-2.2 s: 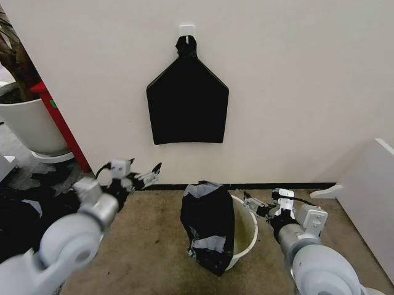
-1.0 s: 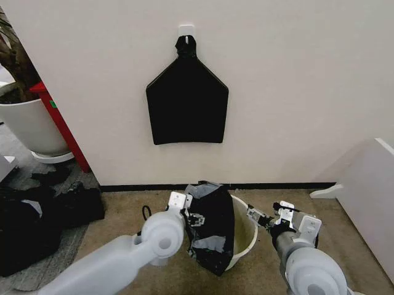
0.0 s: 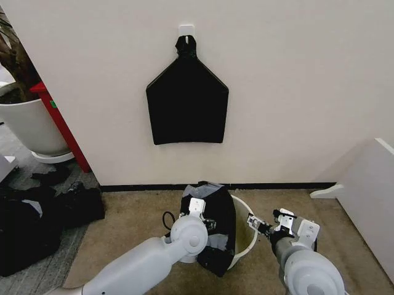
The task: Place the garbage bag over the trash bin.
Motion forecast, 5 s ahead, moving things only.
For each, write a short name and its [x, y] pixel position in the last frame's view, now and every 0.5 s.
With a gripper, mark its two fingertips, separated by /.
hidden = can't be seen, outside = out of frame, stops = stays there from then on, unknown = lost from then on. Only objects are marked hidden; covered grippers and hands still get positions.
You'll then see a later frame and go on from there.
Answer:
black garbage bag: [209, 227] [209, 227] [210, 227] [211, 227] [210, 227] [211, 228] [216, 230] [219, 223] [213, 203] [209, 190] [207, 184]
white trash bin: [223, 232] [221, 232] [223, 232] [223, 232] [223, 232] [224, 232] [228, 234] [232, 227] [226, 204] [222, 190] [220, 183]
robot's left gripper: [188, 216]/[210, 221] [189, 218]/[210, 222] [192, 211]/[215, 215] [182, 211]/[204, 214] [186, 216]/[208, 220] [190, 219]/[207, 222] [198, 221]/[203, 221] [201, 216]/[201, 216] [197, 195]/[197, 195] [188, 175]/[188, 175] [189, 171]/[189, 171]
robot's right gripper: [276, 225]/[251, 214] [275, 226]/[251, 215] [276, 226]/[251, 215] [274, 227]/[250, 216] [275, 228]/[250, 217] [276, 229]/[252, 217] [278, 228]/[253, 217] [282, 218]/[257, 207] [275, 204]/[250, 194] [253, 190]/[229, 185] [234, 176]/[212, 172]

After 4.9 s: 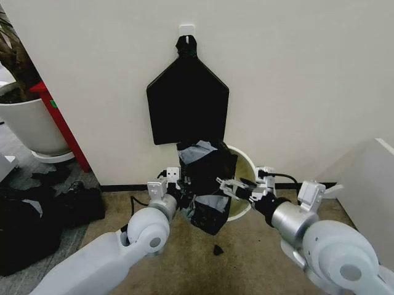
black garbage bag: [207, 184] [210, 181] [212, 179] [211, 179] [207, 181] [206, 180] [211, 175] [215, 171] [217, 170] [212, 169] [212, 167]
white trash bin: [219, 184] [222, 181] [225, 180] [225, 179] [220, 179] [215, 180] [211, 178] [212, 177] [212, 176] [205, 171] [205, 169]
robot's left gripper: [189, 172]/[189, 172] [191, 167]/[192, 167] [194, 165]/[194, 165] [193, 164]/[193, 164] [188, 165]/[189, 165] [184, 166]/[185, 166] [179, 164]/[180, 164] [179, 165]/[179, 165] [181, 161]/[181, 161] [173, 162]/[173, 162] [174, 161]/[174, 161]
robot's right gripper: [237, 177]/[215, 173] [235, 180]/[214, 172] [236, 179]/[219, 172] [226, 178]/[219, 175] [217, 178]/[217, 178] [224, 175]/[224, 175] [254, 170]/[254, 170] [263, 170]/[263, 170] [259, 180]/[259, 180] [269, 177]/[260, 177] [275, 181]/[259, 175]

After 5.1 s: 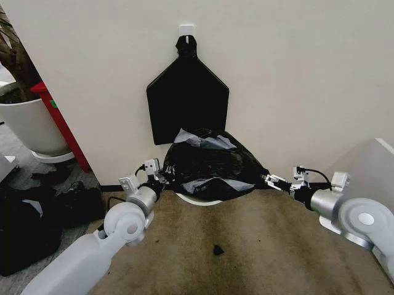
black garbage bag: [212, 167] [220, 165] [222, 170] [222, 174] [219, 178] [215, 173] [212, 169] stops
robot's left gripper: [176, 160]/[176, 160] [181, 159]/[181, 159] [184, 162]/[185, 161] [181, 163]/[182, 163] [181, 162]/[181, 162] [176, 159]/[177, 159] [173, 159]/[173, 159] [176, 158]/[177, 158] [183, 159]/[183, 159] [183, 160]/[183, 160] [173, 162]/[173, 162]
robot's right gripper: [269, 180]/[256, 172] [273, 175]/[274, 175] [268, 180]/[274, 184] [262, 186]/[271, 193] [246, 198]/[252, 207] [252, 196]/[253, 202] [257, 188]/[254, 195] [272, 185]/[266, 188] [278, 191]/[270, 192] [285, 193]/[272, 193] [277, 182]/[270, 188]

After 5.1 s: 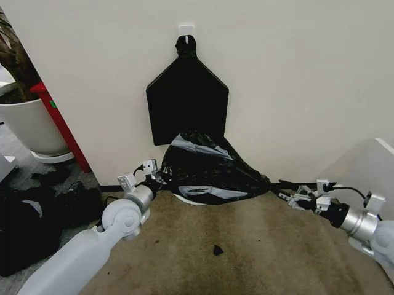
black garbage bag: [211, 170] [209, 170] [211, 176] [213, 188] [216, 193] [217, 195] [222, 198] [227, 196] [230, 193] [230, 182] [219, 168]
white trash bin: [202, 168] [200, 169] [201, 175] [204, 187] [210, 193] [211, 194] [215, 198] [221, 199] [224, 197] [223, 190] [214, 176]
robot's left gripper: [173, 162]/[173, 162] [170, 162]/[170, 162] [171, 163]/[171, 163] [174, 169]/[174, 169] [179, 172]/[179, 172] [178, 173]/[179, 173] [187, 176]/[187, 176] [195, 173]/[195, 173] [198, 168]/[198, 168] [192, 161]/[193, 161] [183, 160]/[183, 160]
robot's right gripper: [279, 179]/[272, 185] [291, 158]/[285, 164] [282, 127]/[253, 144] [226, 151]/[203, 175] [218, 166]/[207, 180] [222, 165]/[222, 166] [233, 148]/[233, 148] [248, 147]/[248, 147] [257, 159]/[257, 159] [267, 165]/[265, 168] [290, 148]/[279, 156]

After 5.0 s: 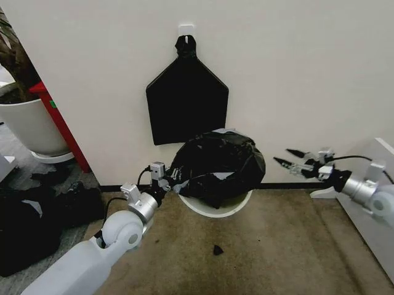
black garbage bag: [219, 168] [212, 171] [216, 173] [222, 176] [222, 177] [223, 178] [216, 188] [212, 194] [212, 198] [209, 200] [207, 201]
white trash bin: [214, 176] [207, 176] [213, 176] [219, 177] [219, 177] [219, 177] [214, 186] [212, 190] [210, 194] [206, 197] [204, 198]
robot's left gripper: [183, 160]/[183, 160] [177, 160]/[178, 160] [185, 156]/[185, 156] [191, 156]/[191, 156] [191, 155]/[191, 156] [189, 155]/[189, 156] [183, 171]/[183, 171] [181, 175]/[181, 175] [180, 185]/[180, 185] [179, 190]/[179, 190] [181, 196]/[181, 196]
robot's right gripper: [290, 148]/[279, 156] [268, 139]/[248, 142] [231, 185]/[209, 191] [232, 193]/[212, 199] [223, 199]/[214, 201] [215, 200]/[215, 200] [194, 217]/[194, 217] [200, 242]/[199, 242] [215, 239]/[215, 239] [225, 242]/[225, 242] [232, 240]/[232, 240]

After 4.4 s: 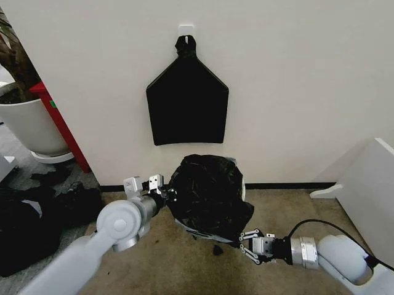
robot's left gripper: [178, 189]/[178, 189] [181, 196]/[181, 196] [180, 196]/[180, 196] [176, 197]/[177, 197] [173, 188]/[173, 188] [176, 184]/[176, 184] stops
robot's right gripper: [224, 240]/[224, 241] [230, 239]/[230, 239] [233, 242]/[233, 252] [228, 224]/[225, 257] [256, 171]/[233, 179] [250, 186]/[227, 186] [240, 188]/[228, 189] [240, 186]/[240, 186] [251, 180]/[251, 180] [248, 187]/[242, 186] [246, 189]/[234, 187]

